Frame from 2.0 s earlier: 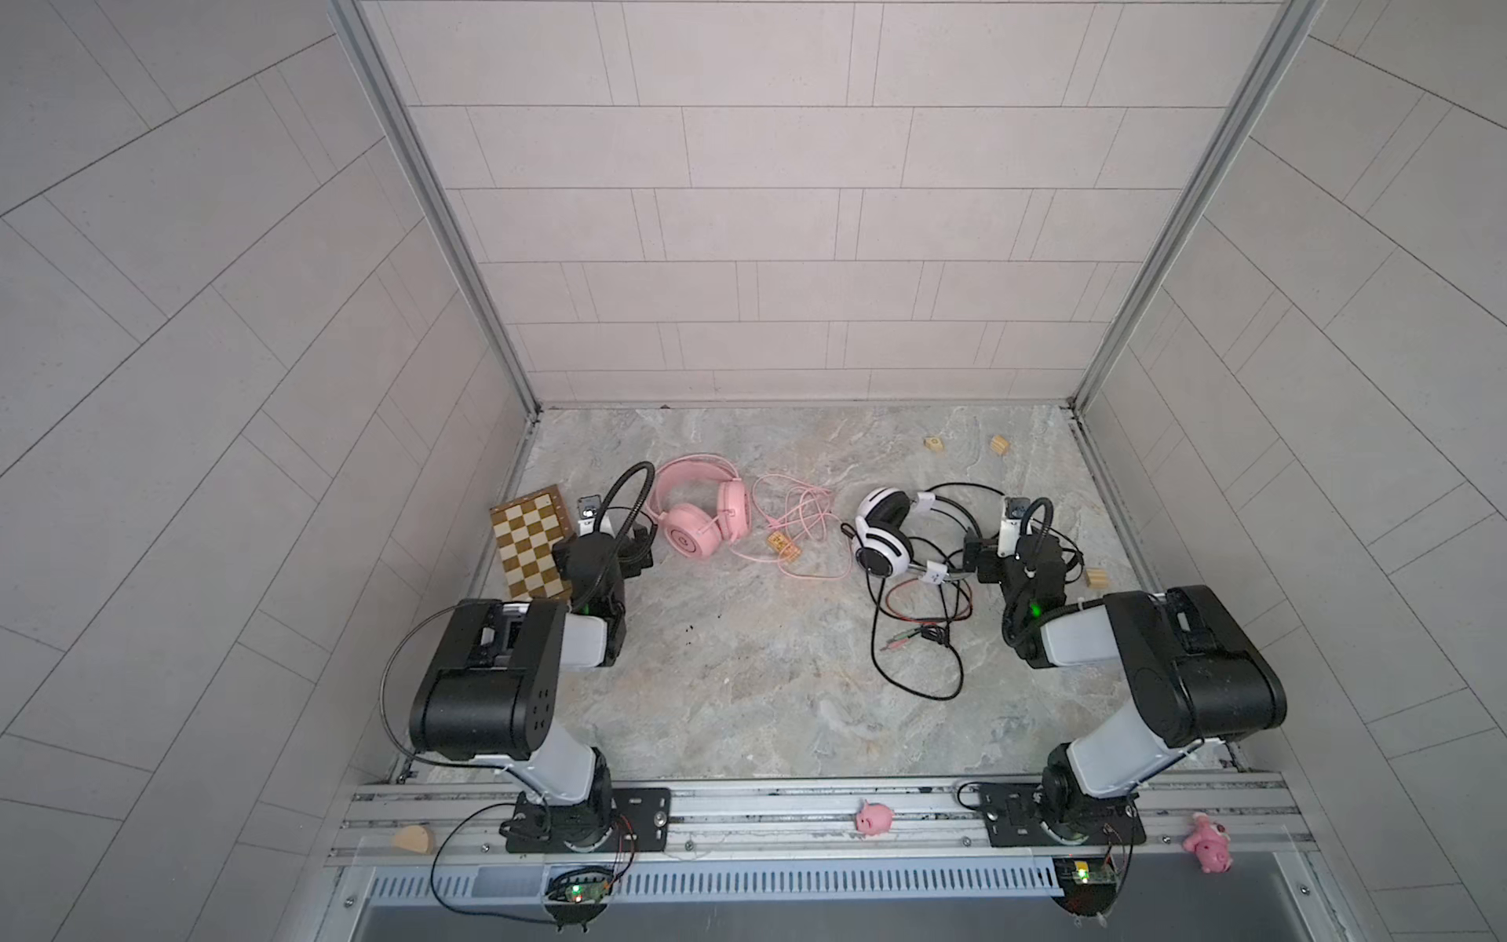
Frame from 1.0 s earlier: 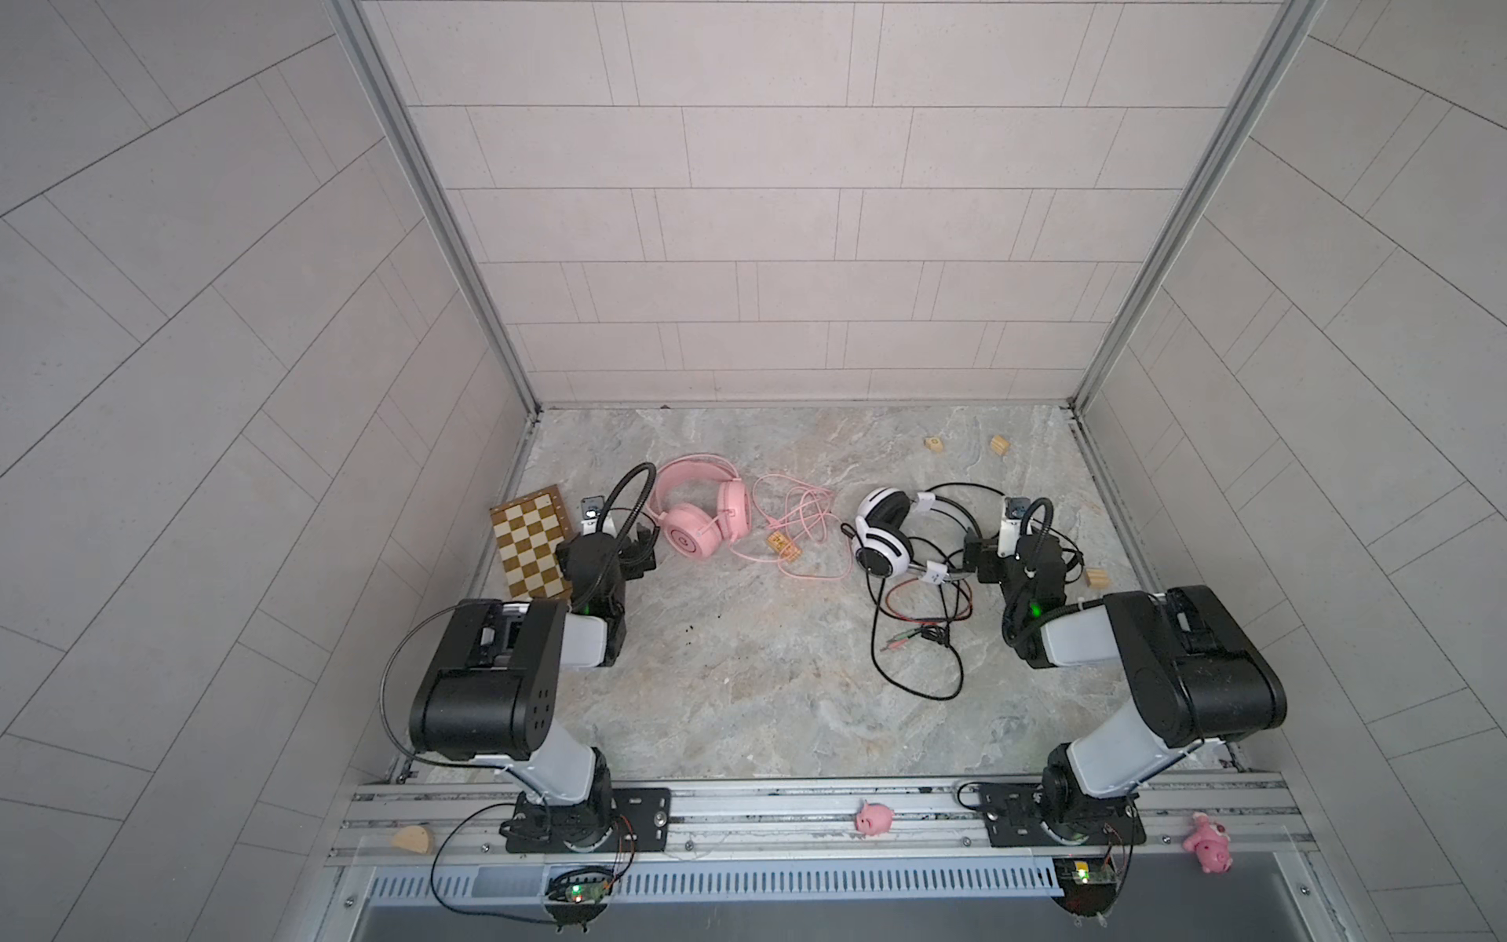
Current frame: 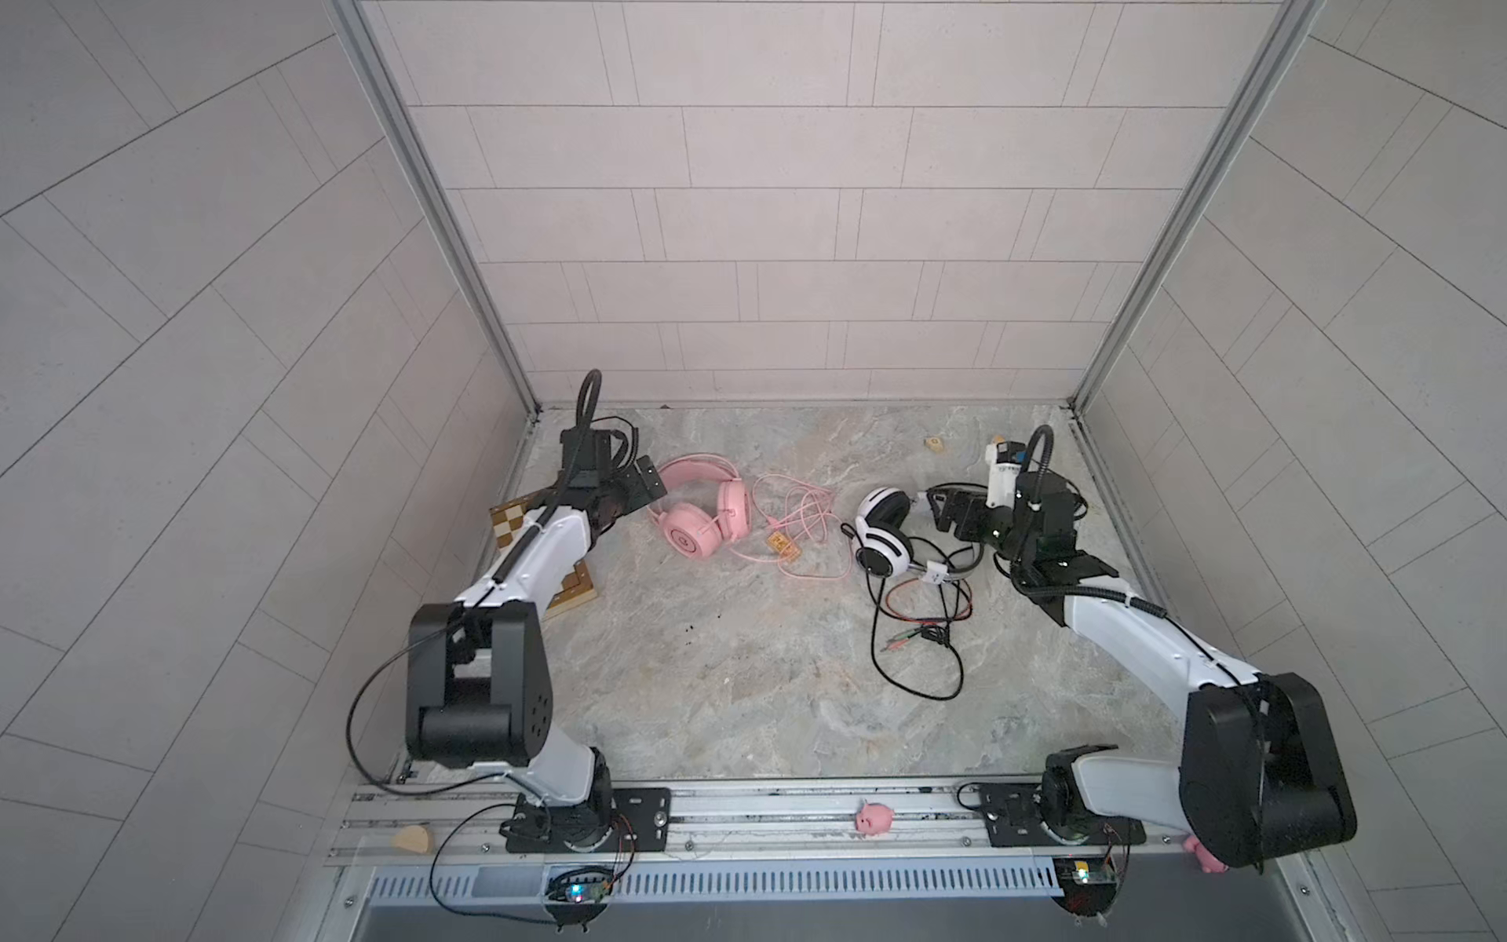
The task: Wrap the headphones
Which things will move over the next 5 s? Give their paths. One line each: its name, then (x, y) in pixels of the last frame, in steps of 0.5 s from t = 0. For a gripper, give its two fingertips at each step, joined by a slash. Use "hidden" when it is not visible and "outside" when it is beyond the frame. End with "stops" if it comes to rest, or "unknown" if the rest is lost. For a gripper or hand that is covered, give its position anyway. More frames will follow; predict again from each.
pink headphones with cable: (702, 509) (702, 509) (702, 509) (708, 508) (722, 492) (707, 420) (627, 396) (634, 455) (629, 469) stops
left gripper: (666, 490)/(650, 462) (673, 504)/(666, 476) (686, 501)/(676, 476) (688, 495)/(677, 476) (686, 477)/(679, 464) (666, 415)/(661, 403) (586, 405)/(582, 391) (598, 465)/(593, 453) (596, 483)/(591, 471) (596, 487)/(591, 476) (610, 485)/(605, 473)
right gripper: (928, 511)/(930, 490) (890, 560)/(895, 537) (861, 563)/(874, 540) (859, 562)/(874, 542) (857, 560)/(874, 542) (857, 560)/(874, 542) (857, 560)/(872, 542) (823, 545)/(807, 506) (709, 535)/(690, 492) (643, 539)/(633, 502) (685, 523)/(681, 499)

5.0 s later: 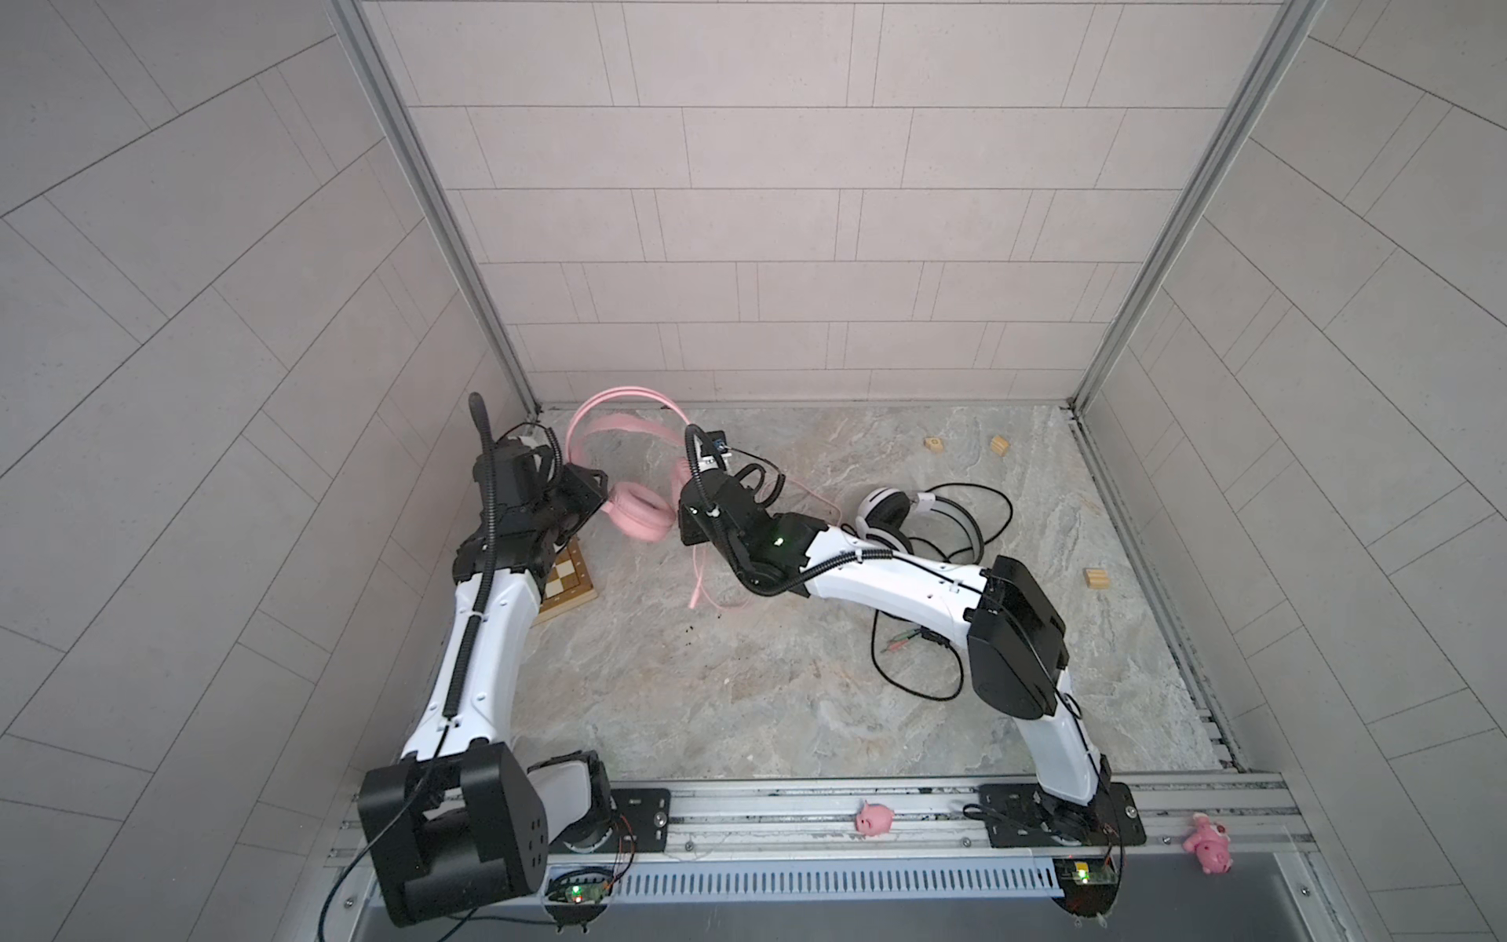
pink headphones with cable: (638, 471) (742, 485) (751, 525) (737, 532) (735, 520) (698, 428) (673, 342) (653, 291) (636, 264) (622, 336) (649, 417)
left gripper: (610, 485)/(605, 473) (718, 485)/(713, 476) (730, 497)/(728, 485) (704, 499)/(702, 485) (702, 492)/(697, 480) (655, 396)/(648, 388) (620, 311)/(612, 304) (591, 259)/(582, 252) (570, 233)/(560, 226) (564, 327)/(557, 318) (600, 408)/(593, 397)
right gripper: (685, 523)/(681, 499) (782, 511)/(779, 487) (794, 530)/(789, 513) (787, 539)/(782, 528) (819, 511)/(817, 502) (824, 523)/(820, 513) (813, 537)/(805, 524) (802, 542)/(787, 522) (777, 549)/(756, 525) (801, 517)/(793, 508) (856, 475)/(851, 468)

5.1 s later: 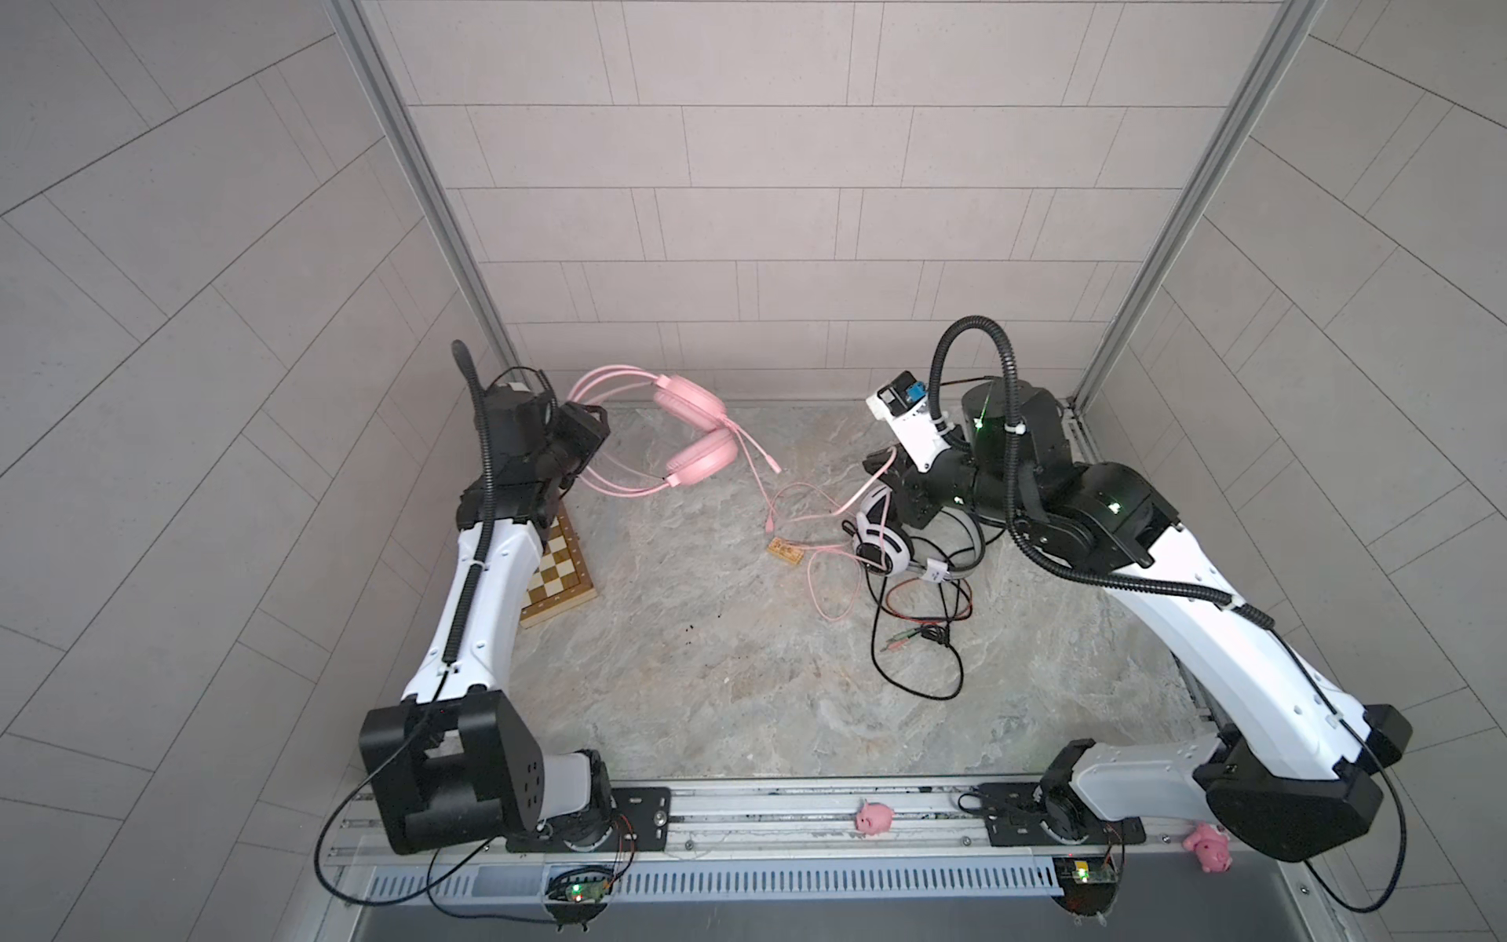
pink headphones with cable: (657, 433) (728, 483) (763, 518) (723, 494) (760, 525) (794, 552) (796, 540) (795, 489) (790, 396) (772, 349) (743, 340)
left gripper: (610, 424)/(603, 412) (699, 450)/(692, 438) (744, 469)/(739, 459) (694, 459)/(690, 449) (742, 479)/(737, 470) (790, 493)/(785, 483) (793, 479)/(788, 470) (771, 429)/(766, 422) (745, 342)/(738, 337) (717, 308)/(708, 301) (683, 321)/(673, 314)
right gripper: (869, 466)/(864, 459) (829, 438)/(824, 431) (815, 424)/(812, 417) (799, 486)/(796, 476) (784, 430)/(781, 421) (834, 390)/(830, 381) (846, 403)/(841, 394) (829, 440)/(827, 431) (795, 476)/(793, 468) (772, 490)/(770, 483) (743, 500)/(739, 495)

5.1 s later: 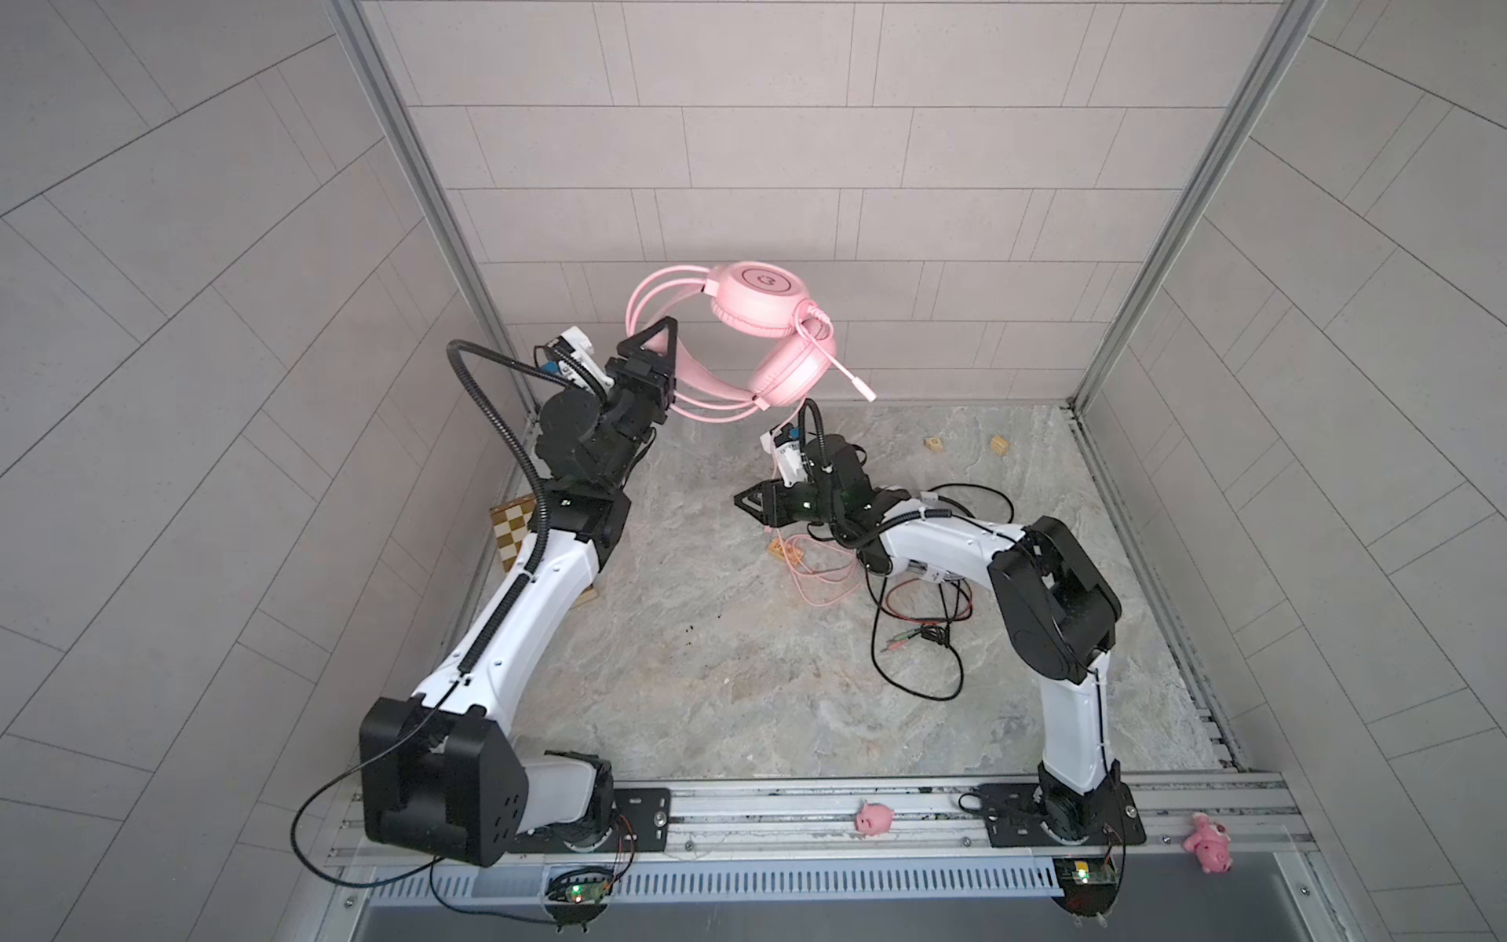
pink headphones with cable: (737, 339) (691, 351) (668, 375) (735, 445) (791, 491) (793, 487) (759, 466) (701, 416) (677, 406) (638, 462) (645, 365)
left gripper: (676, 325)/(666, 318) (631, 350)/(621, 343) (616, 382)/(606, 374) (713, 432)/(706, 423) (767, 437)/(763, 428) (766, 432)/(761, 424) (722, 422)/(716, 414) (649, 390)/(642, 381) (627, 384)/(620, 375) (598, 455)/(591, 443) (598, 377)/(591, 365)
right gripper: (737, 502)/(732, 497) (748, 547)/(744, 540) (760, 577)/(757, 567) (785, 533)/(781, 523) (830, 475)/(828, 465) (850, 458)/(848, 448) (864, 473)/(861, 463) (888, 512)/(886, 503) (933, 491)/(930, 482) (963, 436)/(961, 426) (958, 502)/(956, 492)

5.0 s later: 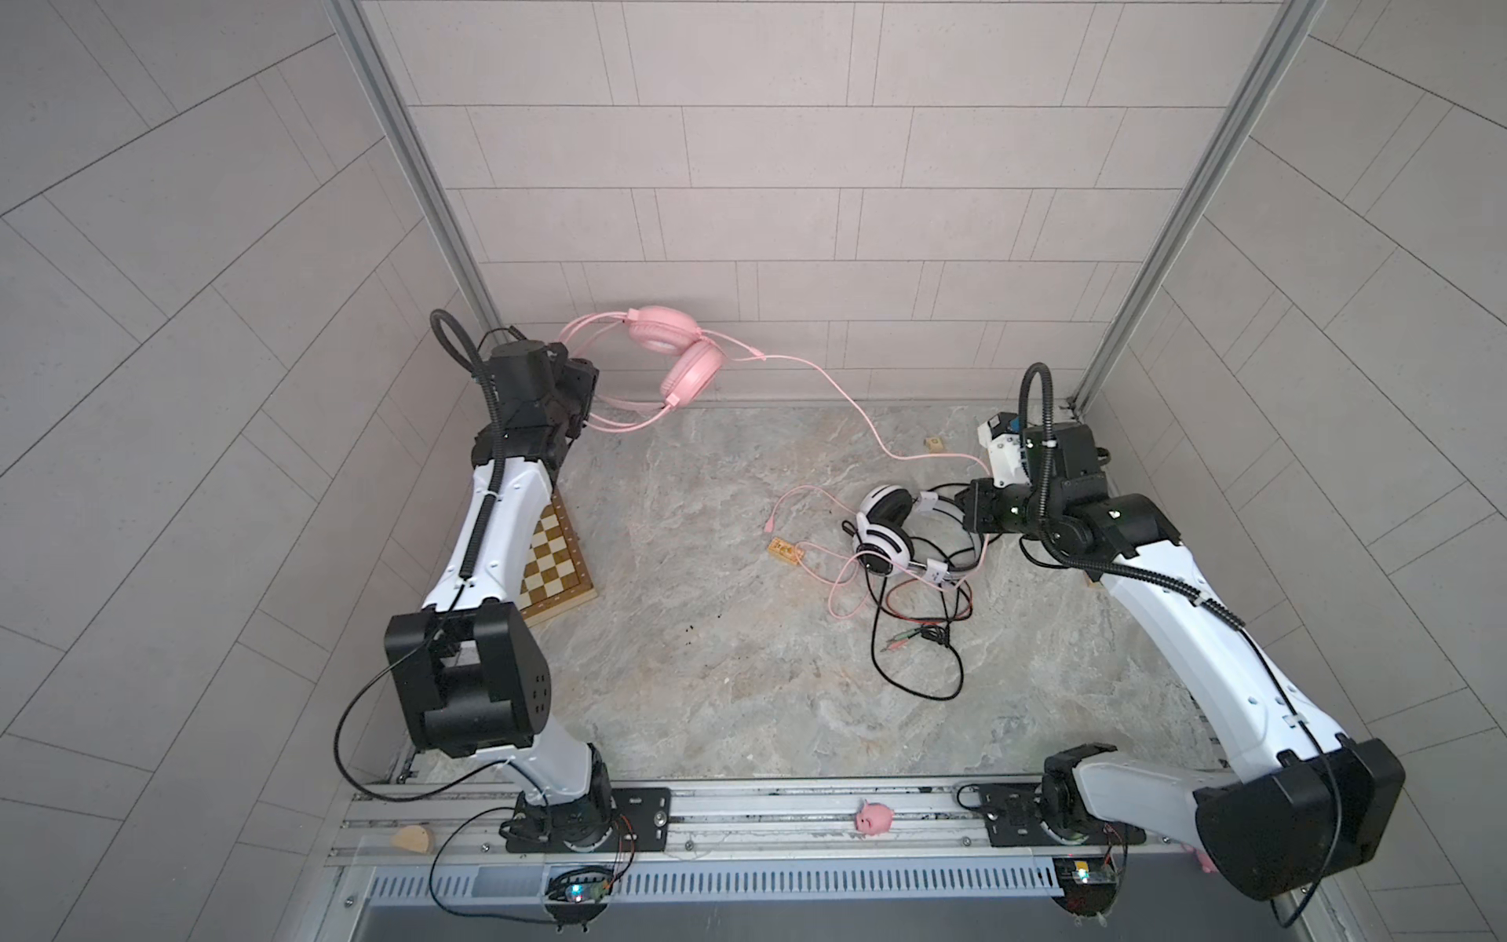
pink headphones with cable: (645, 365) (655, 330) (724, 325) (789, 392) (813, 421) (822, 436) (830, 447) (833, 445) (829, 419) (826, 386) (818, 348)
left gripper: (598, 377)/(591, 365) (610, 350)/(603, 339) (683, 331)/(677, 320) (755, 362)/(751, 353) (785, 382)/(780, 374) (798, 393)/(793, 386) (810, 402)/(805, 395) (813, 400)/(809, 393) (804, 378)/(799, 371) (792, 349)/(787, 342) (775, 313)/(770, 306)
right gripper: (958, 502)/(956, 492) (859, 533)/(855, 524) (806, 518)/(802, 509) (855, 460)/(853, 451) (878, 440)/(875, 430) (894, 424)/(892, 414) (904, 406)/(902, 398) (911, 406)/(908, 398) (910, 429)/(908, 419) (878, 434)/(876, 425) (830, 432)/(827, 424)

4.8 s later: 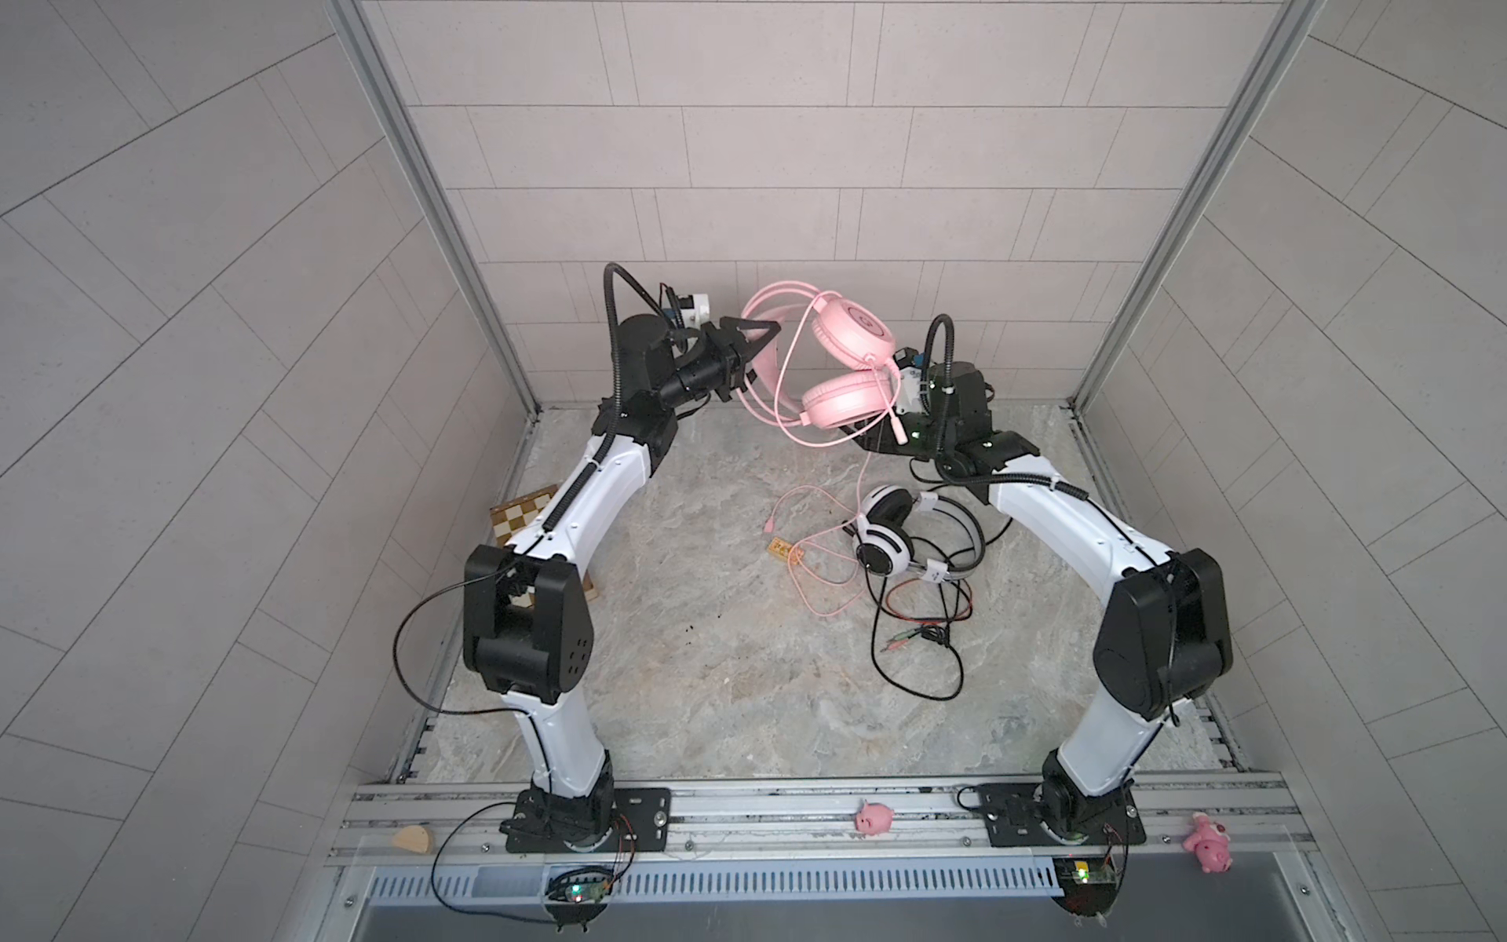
pink headphones with cable: (822, 363) (810, 318) (746, 264) (697, 219) (674, 218) (650, 220) (646, 243) (694, 324) (742, 404) (790, 458) (815, 471)
left gripper: (779, 327)/(775, 320) (768, 285)/(761, 278) (697, 245)/(687, 238) (644, 208)/(635, 201) (620, 213)/(610, 205) (596, 221)/(587, 212) (594, 244)/(585, 235) (650, 313)/(641, 303) (705, 382)/(697, 371) (761, 420)/(754, 410) (791, 422)/(784, 412)
right gripper: (850, 436)/(848, 426) (791, 424)/(787, 419) (753, 464)/(749, 457) (718, 524)/(714, 517) (734, 563)/(731, 555) (756, 601)/(754, 592) (780, 600)/(777, 590) (807, 490)/(805, 481) (835, 381)/(833, 372) (850, 300)/(848, 290) (850, 273)/(848, 264)

